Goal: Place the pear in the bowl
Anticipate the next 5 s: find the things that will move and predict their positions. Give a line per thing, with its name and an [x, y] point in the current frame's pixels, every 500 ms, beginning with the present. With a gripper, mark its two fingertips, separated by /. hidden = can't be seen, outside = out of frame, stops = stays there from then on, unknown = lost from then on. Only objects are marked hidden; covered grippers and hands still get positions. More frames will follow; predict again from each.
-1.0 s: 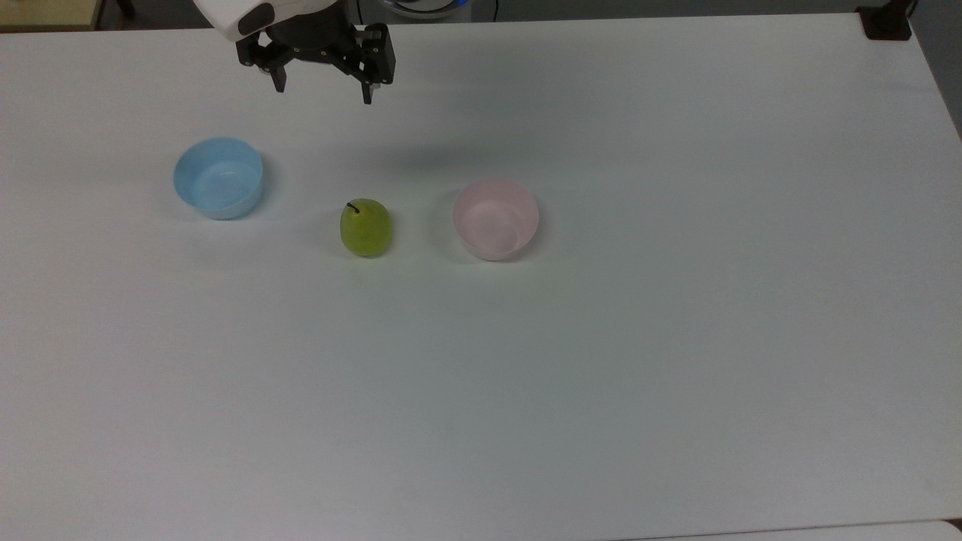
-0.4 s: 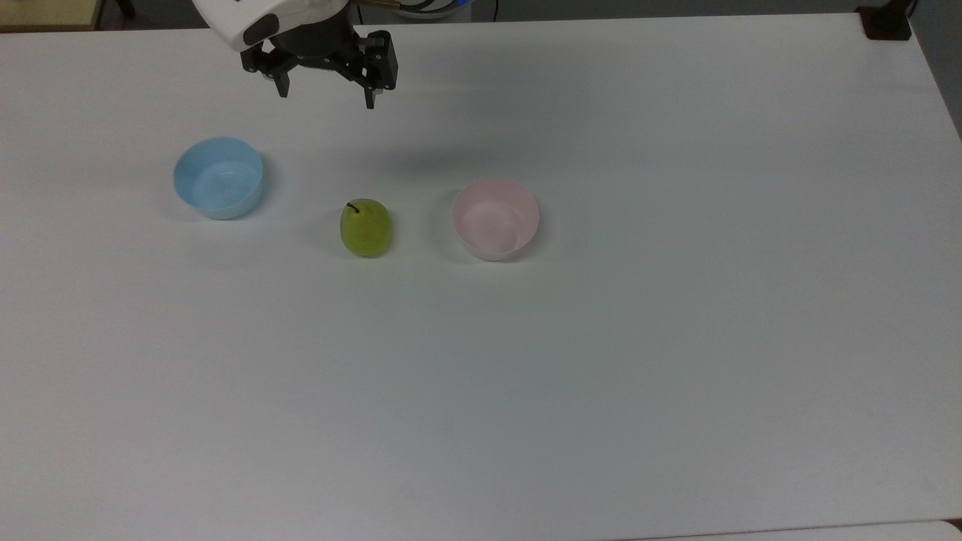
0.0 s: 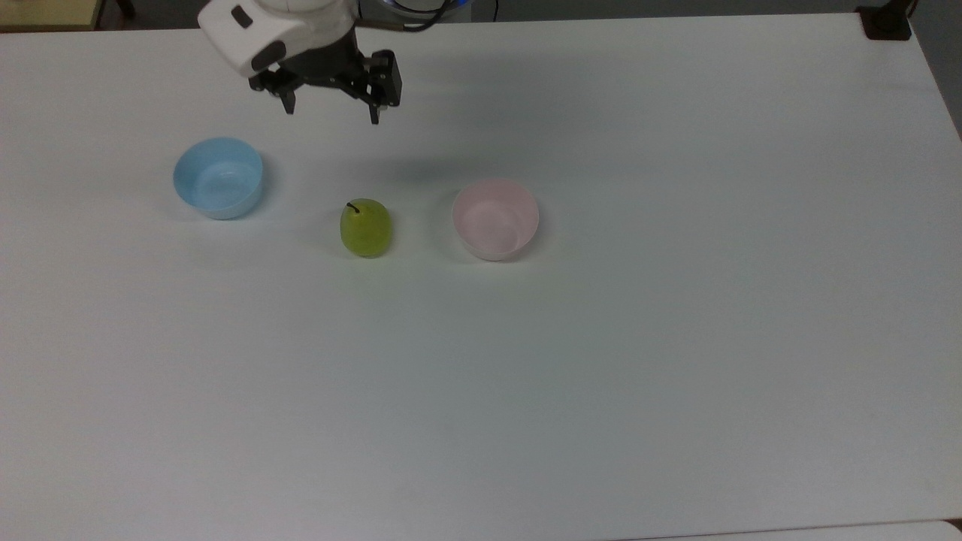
green pear: [365, 227] [365, 227] [375, 228] [371, 228] [360, 223] [360, 193] [423, 186] [483, 188] [498, 204] [498, 219] [498, 224]
gripper: [295, 110]/[373, 119] [333, 197]/[405, 201] [352, 229]/[418, 226] [344, 227]/[397, 224] [332, 224]/[380, 223] [325, 186]/[378, 186] [391, 184]/[444, 182] [469, 184]/[520, 179] [479, 208]/[524, 202] [470, 216]/[533, 209] [404, 161]/[480, 160]

